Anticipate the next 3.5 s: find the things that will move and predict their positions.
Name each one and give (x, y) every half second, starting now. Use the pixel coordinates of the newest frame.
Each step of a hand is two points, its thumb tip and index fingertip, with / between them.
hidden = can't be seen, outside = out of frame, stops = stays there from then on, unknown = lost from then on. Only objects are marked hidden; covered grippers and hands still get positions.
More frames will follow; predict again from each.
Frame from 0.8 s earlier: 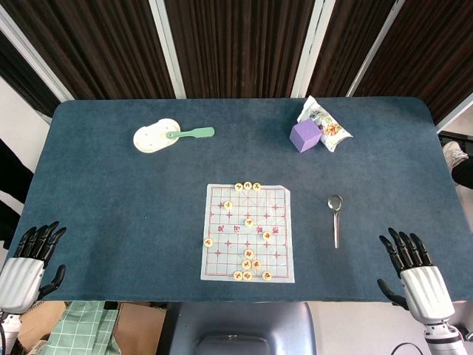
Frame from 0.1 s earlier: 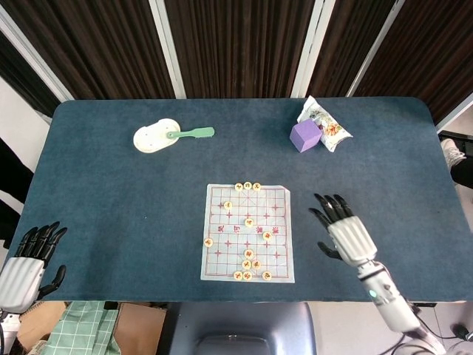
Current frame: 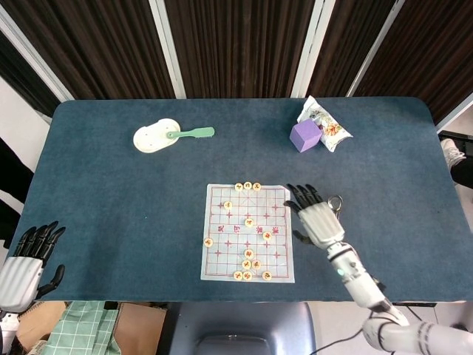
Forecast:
left robot hand: (62, 266)/(65, 227) (58, 264)/(61, 226) (57, 265)/(59, 226) (56, 265)/(58, 226) (56, 264)/(58, 226) (55, 264)/(57, 226) (54, 266)/(55, 227) (57, 266)/(59, 229)
right robot hand: (293, 231)/(284, 203) (259, 228)/(253, 211) (253, 229)/(249, 215) (250, 227)/(247, 216) (250, 223)/(247, 213) (251, 221)/(246, 209) (257, 223)/(246, 197) (364, 266)/(364, 223)

